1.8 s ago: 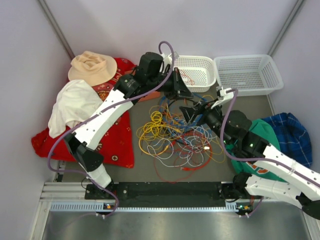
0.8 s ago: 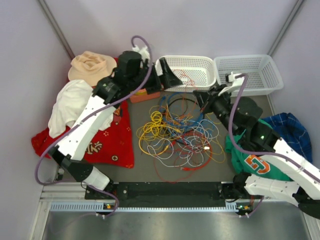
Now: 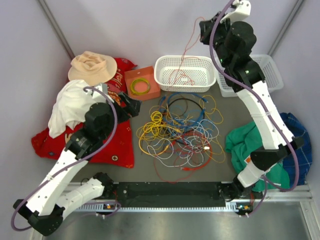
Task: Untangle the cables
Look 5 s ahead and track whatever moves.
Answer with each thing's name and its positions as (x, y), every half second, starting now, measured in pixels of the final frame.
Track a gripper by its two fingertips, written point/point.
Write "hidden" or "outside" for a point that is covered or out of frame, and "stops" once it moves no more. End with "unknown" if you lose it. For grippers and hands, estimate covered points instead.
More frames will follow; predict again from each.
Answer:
thin orange wire: (185, 56) (193, 46) (194, 44) (194, 46) (192, 61) (190, 71) stops
thin red wire: (184, 146) (184, 146) (184, 146) (184, 146) (184, 146) (184, 146) (184, 146) (184, 146) (183, 146) (181, 136) (180, 127)
thin red wire: (174, 163) (174, 163) (174, 163) (174, 163) (174, 163) (174, 163) (174, 163) (174, 163) (173, 163) (171, 154) (169, 146)
white cable: (184, 146) (184, 146) (184, 146) (184, 146) (184, 146) (184, 146) (184, 146) (184, 146) (183, 146) (184, 141) (186, 136)
robot's left gripper: (125, 107)/(140, 101) (132, 110)/(146, 108) (134, 113)/(146, 112) (134, 123)/(146, 122) (139, 128)/(151, 126) (137, 127)/(149, 124) (131, 125)/(147, 121) (130, 133)/(145, 129) (131, 137)/(145, 132) (132, 125)/(147, 122) (150, 104)/(160, 107)
robot's right gripper: (202, 22)/(202, 22) (200, 6)/(200, 6) (210, 2)/(210, 2) outside (188, 29)/(198, 32) (180, 53)/(196, 55) (174, 125)/(186, 122) (186, 140)/(203, 139) (185, 152)/(188, 151) (181, 119)/(181, 119) (185, 114)/(185, 114)

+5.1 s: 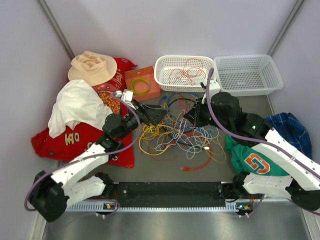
thin red wire: (180, 127) (180, 127) (180, 126) (179, 104) (179, 104) (179, 104) (191, 88) (199, 78) (205, 69) (202, 74) (199, 79)
thin red wire: (169, 146) (169, 147) (169, 148) (172, 156) stops
robot's left gripper: (161, 106)/(169, 109) (174, 104)/(178, 105) (184, 104)/(184, 104) (180, 75)/(180, 75) (179, 80)/(179, 80) (177, 81)/(177, 81) (144, 98)/(159, 95) (131, 119)/(146, 115) (148, 106)/(159, 109) (186, 99)/(194, 119) (195, 107)/(200, 116)
robot's right gripper: (185, 115)/(185, 115) (184, 118)/(184, 118) (185, 121)/(185, 121) (195, 116)/(207, 113) (180, 109)/(189, 106) (180, 109)/(180, 109) (198, 60)/(198, 60) (209, 31)/(209, 31) (219, 16)/(219, 16) (210, 33)/(210, 33) (202, 45)/(202, 45)

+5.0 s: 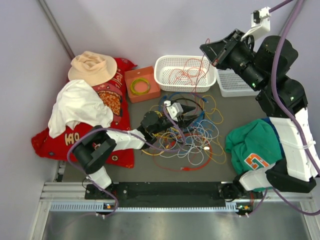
thin red wire: (199, 79) (194, 87) (188, 63) (187, 67) (183, 67) (181, 67) (193, 59) (204, 48) (203, 50) (254, 71) (267, 82)
robot's left gripper: (195, 108)/(199, 114) (189, 91)/(189, 91) (182, 33)/(182, 33) (190, 48)/(190, 48) (190, 45)/(190, 45) (189, 48)/(189, 48) (165, 70)/(181, 73) (144, 103)/(162, 102) (147, 118)/(162, 118) (158, 113)/(170, 117) (172, 114)/(183, 122)
robot's right gripper: (202, 46)/(202, 46) (209, 60)/(213, 60) (202, 87)/(214, 87) (197, 103)/(206, 101) (191, 100)/(201, 99) (186, 92)/(190, 91) (201, 60)/(201, 60) (211, 22)/(211, 22) outside outside outside

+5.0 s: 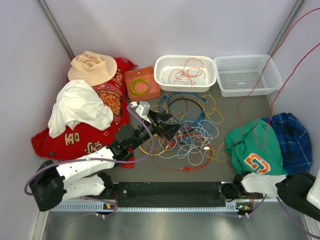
thin red wire: (273, 83) (180, 65) (212, 69) (225, 91) (217, 80) (213, 77) (208, 75) (203, 69) (196, 60) (193, 62) (188, 72)
robot's left gripper: (172, 114)/(183, 123) (146, 110)/(160, 112) (150, 113)/(165, 115) (181, 115)/(190, 127) (193, 116)/(201, 130) (195, 115)/(204, 128) (170, 102)/(186, 108) (153, 128)/(168, 129) (147, 142)/(162, 142) (145, 142)/(160, 143) (144, 143)/(160, 145)
robot's right gripper: outside (180, 35)/(180, 35) (261, 28)/(261, 28) (213, 49)/(213, 49) (220, 49)/(220, 49) (219, 52)/(219, 52) (216, 55)/(216, 55) (207, 11)/(207, 11) outside (205, 9)/(205, 9) (186, 37)/(188, 38)

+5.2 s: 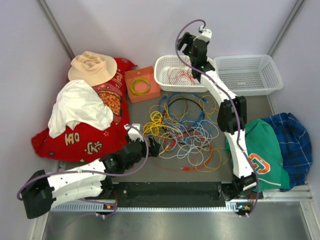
thin red wire: (173, 155) (173, 155) (173, 155) (173, 155) (175, 152) (185, 128) (191, 114) (191, 115) (190, 115) (190, 112) (193, 98)
robot's left gripper: (145, 143)/(160, 144) (145, 143)/(160, 143) (143, 141)/(159, 138) (137, 144)/(152, 139) (134, 145)/(150, 139) (133, 133)/(148, 130) (154, 122)/(168, 128) (165, 121)/(176, 133) (157, 125)/(168, 138) (173, 136)/(178, 142) (180, 95)/(180, 95)
robot's right gripper: (179, 41)/(192, 45) (180, 45)/(196, 50) (172, 136)/(188, 134) (170, 141)/(181, 139) (170, 144)/(170, 144) (193, 107)/(193, 107) (197, 110)/(197, 110) (200, 110)/(200, 110) (200, 110)/(200, 110) (196, 111)/(196, 111) (203, 115)/(213, 111)

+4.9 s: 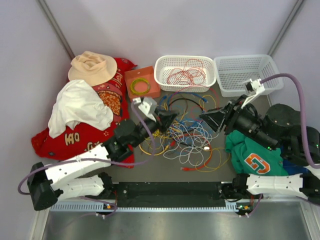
thin red wire: (193, 104) (192, 74) (183, 62) (186, 62) (184, 77) stops
robot's left gripper: (179, 112)/(179, 112) (189, 56)/(189, 56) (181, 42)/(181, 42) (183, 41)/(183, 41) (167, 55)/(181, 52) (148, 107)/(165, 104) (135, 138)/(150, 134) (137, 140)/(152, 136) (136, 139)/(151, 135) (139, 121)/(153, 118) (158, 122)/(169, 125)
robot's right gripper: (200, 114)/(207, 111) (206, 122)/(219, 119) (209, 133)/(221, 131) (209, 133)/(222, 131) (200, 133)/(219, 129) (186, 135)/(200, 132) (179, 134)/(195, 132) (180, 135)/(188, 134) (181, 138)/(181, 138) (189, 118)/(189, 118) (192, 121)/(192, 121)

